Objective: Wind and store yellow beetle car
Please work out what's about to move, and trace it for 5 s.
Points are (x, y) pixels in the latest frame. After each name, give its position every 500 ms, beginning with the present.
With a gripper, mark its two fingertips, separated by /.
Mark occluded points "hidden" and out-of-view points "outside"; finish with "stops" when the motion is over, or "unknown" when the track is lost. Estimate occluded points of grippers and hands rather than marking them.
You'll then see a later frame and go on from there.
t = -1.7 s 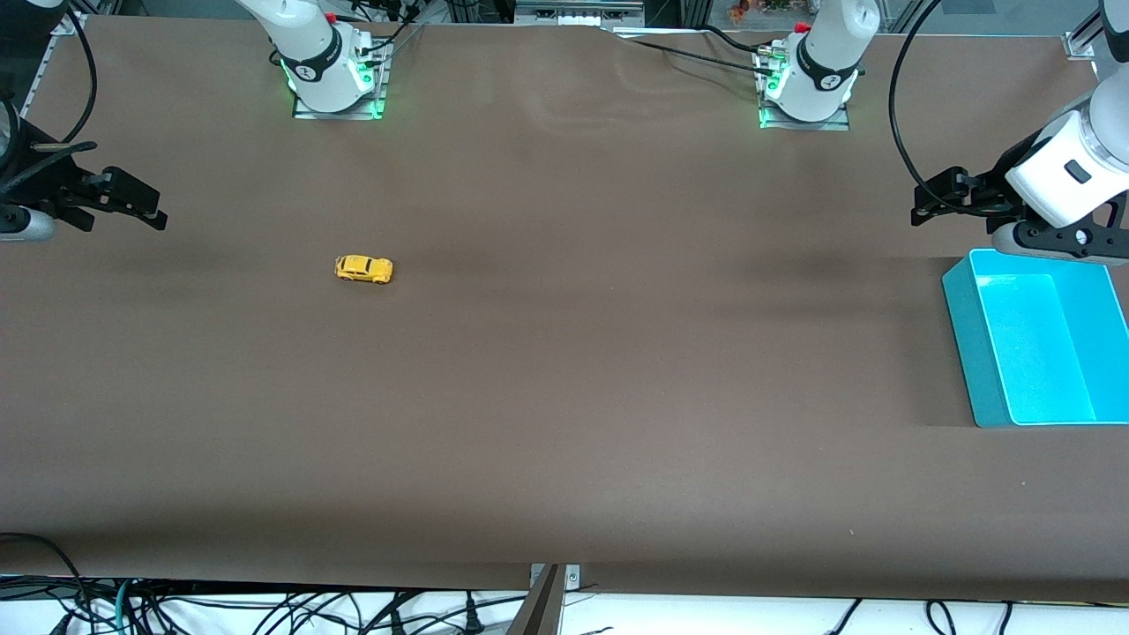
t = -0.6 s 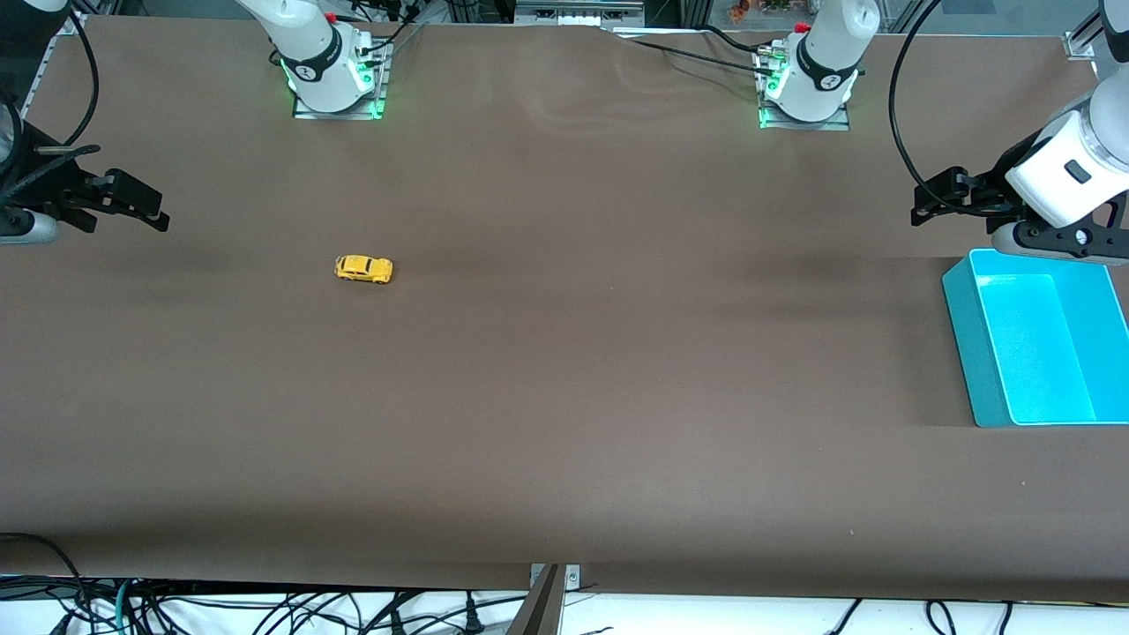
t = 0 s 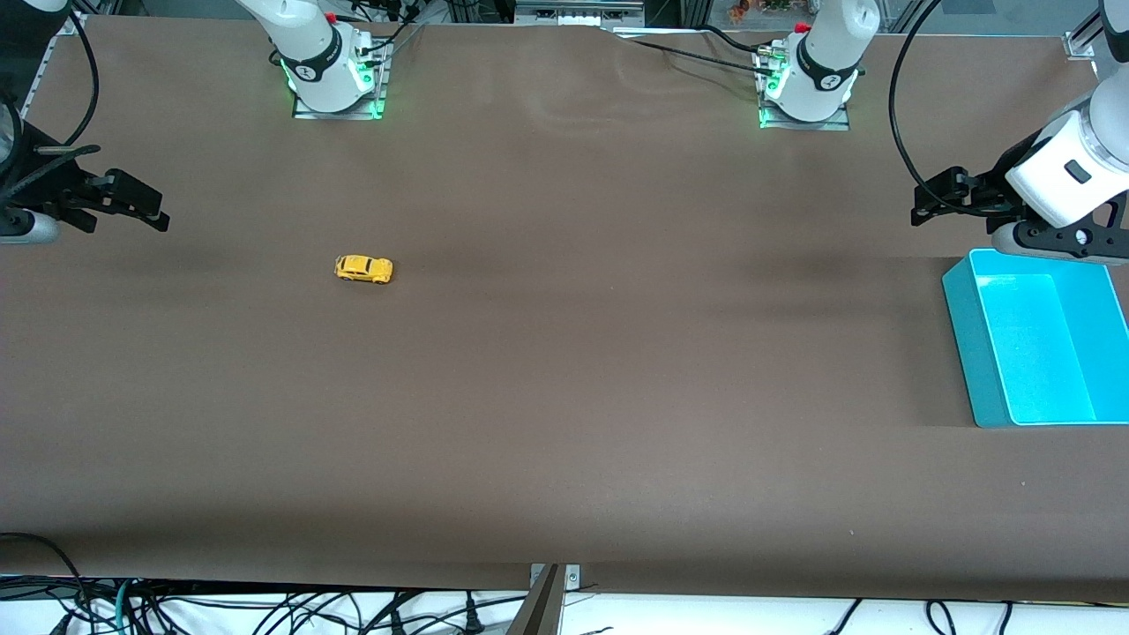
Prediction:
robot's left gripper: (917, 217)/(985, 225) (917, 217)/(986, 225) (917, 218)/(986, 225) (917, 218)/(986, 226) (917, 219)/(985, 226) (912, 235)/(978, 241) (907, 258)/(972, 263) (895, 277)/(958, 282) (881, 287)/(943, 293) (844, 287)/(904, 297) (854, 290)/(914, 300)
robot's right gripper: (97, 227)/(163, 225) (102, 226)/(169, 224) (107, 222)/(172, 219) (111, 222)/(177, 219) (202, 218)/(263, 201) (303, 233)/(351, 206) (342, 270)/(366, 231) (357, 284)/(373, 245) (352, 286)/(362, 246) (354, 279)/(358, 259) (355, 279)/(358, 260)

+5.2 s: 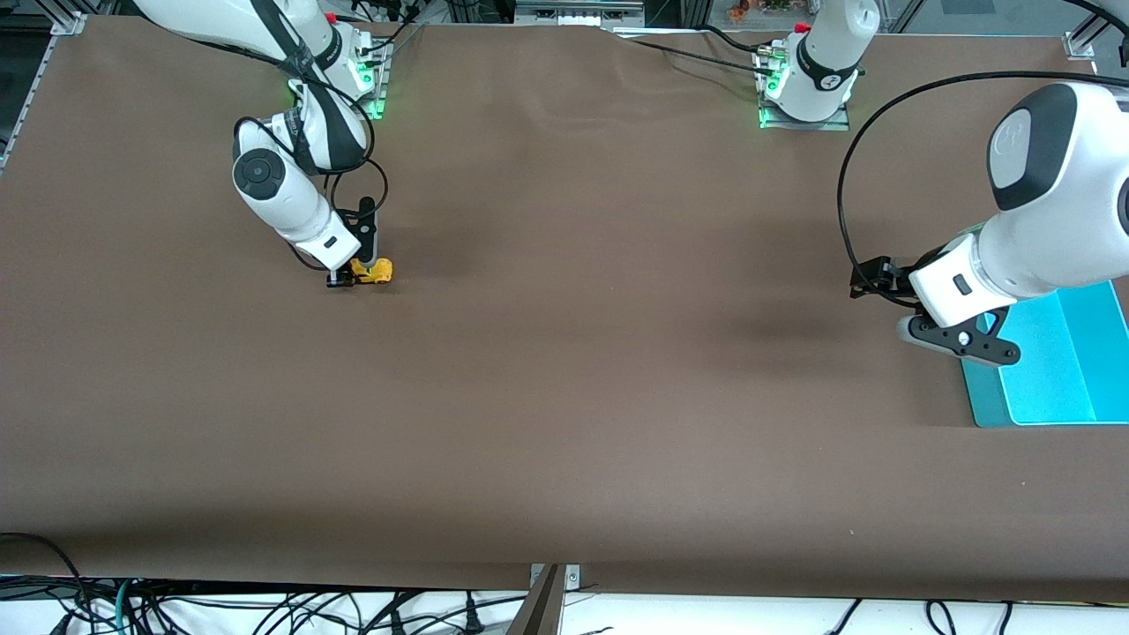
yellow beetle toy car: (363, 270) (333, 273) (290, 275) (269, 276) (250, 277) (253, 278) (377, 287) (609, 314) (752, 328) (895, 341) (923, 344)
robot's left gripper: (857, 290)/(916, 310) (870, 287)/(919, 325) (871, 285)/(909, 331) (884, 281)/(912, 334) (898, 279)/(917, 335) (915, 283)/(929, 341) (924, 289)/(934, 348) (911, 291)/(919, 348) (895, 294)/(900, 347) (909, 290)/(913, 338) (930, 291)/(936, 335)
robot's right gripper: (355, 282)/(356, 262) (325, 285)/(326, 266) (277, 288)/(279, 268) (247, 289)/(249, 269) (226, 289)/(229, 269) (222, 290)/(225, 259) (202, 299)/(207, 255) (171, 310)/(187, 261) (139, 317)/(175, 267) (112, 300)/(169, 263) (140, 276)/(205, 262)

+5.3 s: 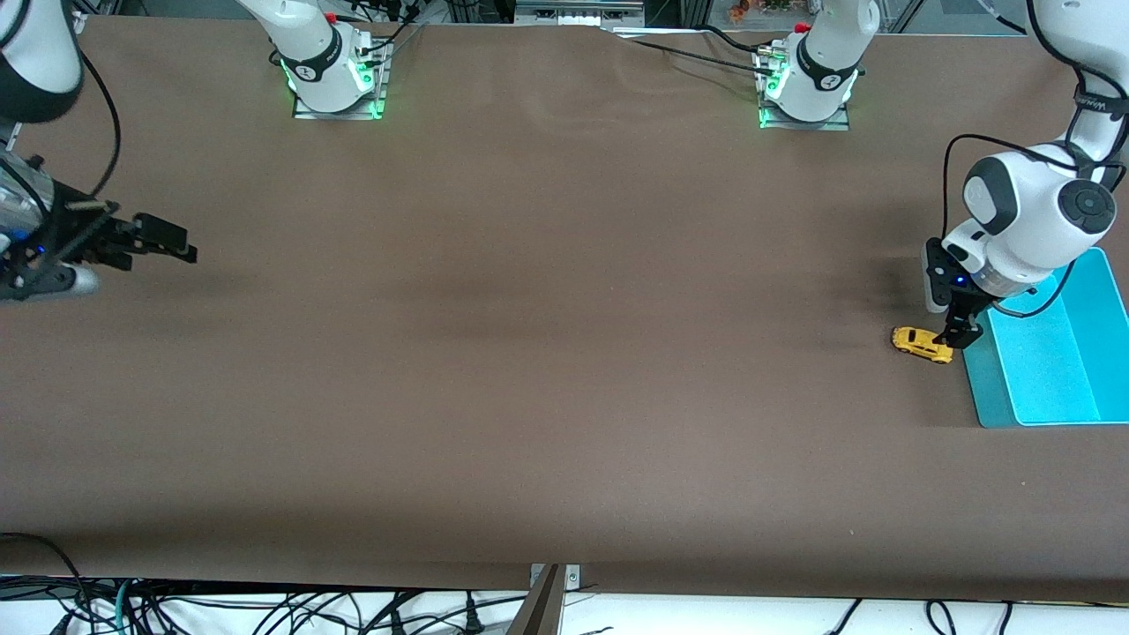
yellow beetle toy car: (923, 344) (923, 344) (923, 344) (923, 342) (929, 340) (964, 336) (1039, 330) (1042, 327) (1047, 326) (1034, 325) (1028, 325)
robot's left gripper: (933, 299)/(938, 341) (914, 312)/(921, 353) (915, 320)/(920, 353) (916, 330)/(920, 351) (901, 332)/(906, 353) (956, 326)/(961, 350) (1035, 319)/(1040, 342) (1033, 319)/(1036, 341) (1043, 316)/(1047, 338) (1029, 315)/(1032, 336) (1018, 312)/(1023, 339)
robot's right gripper: (134, 264)/(194, 256) (113, 216)/(178, 222) (86, 205)/(152, 215) (84, 219)/(143, 231) stops

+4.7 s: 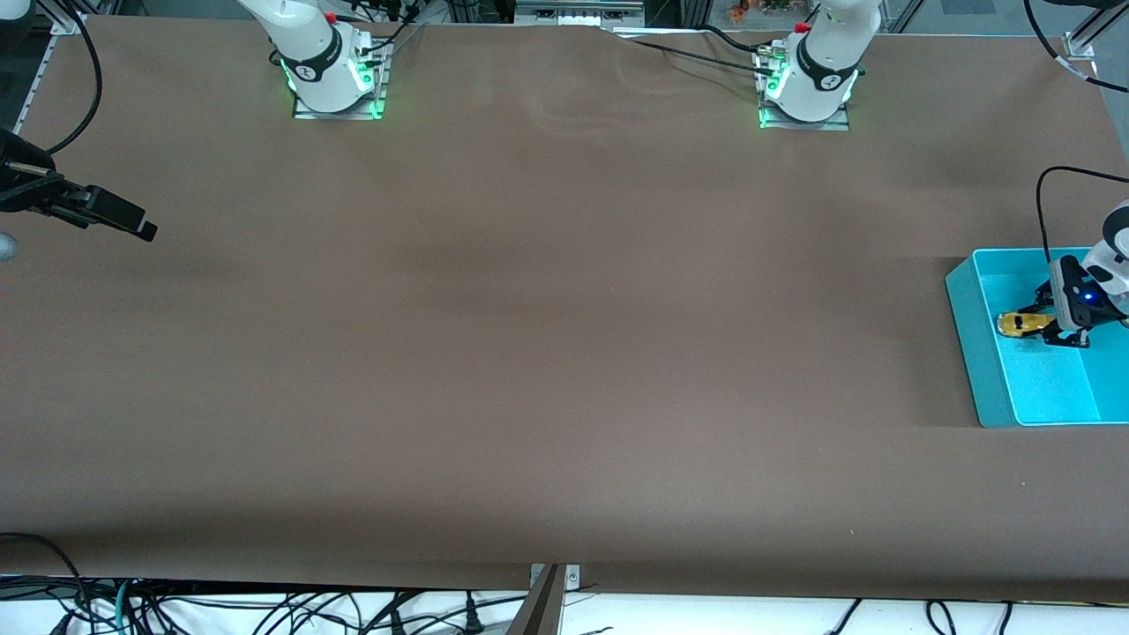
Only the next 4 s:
robot's left gripper: (1023, 315)/(1027, 335) (1017, 310)/(1024, 344) (1055, 291)/(1062, 341) (1027, 273)/(1037, 330) (923, 270)/(950, 324) (885, 251)/(946, 280) (938, 230)/(1008, 243) (961, 200)/(1033, 210) (953, 208)/(1023, 217)

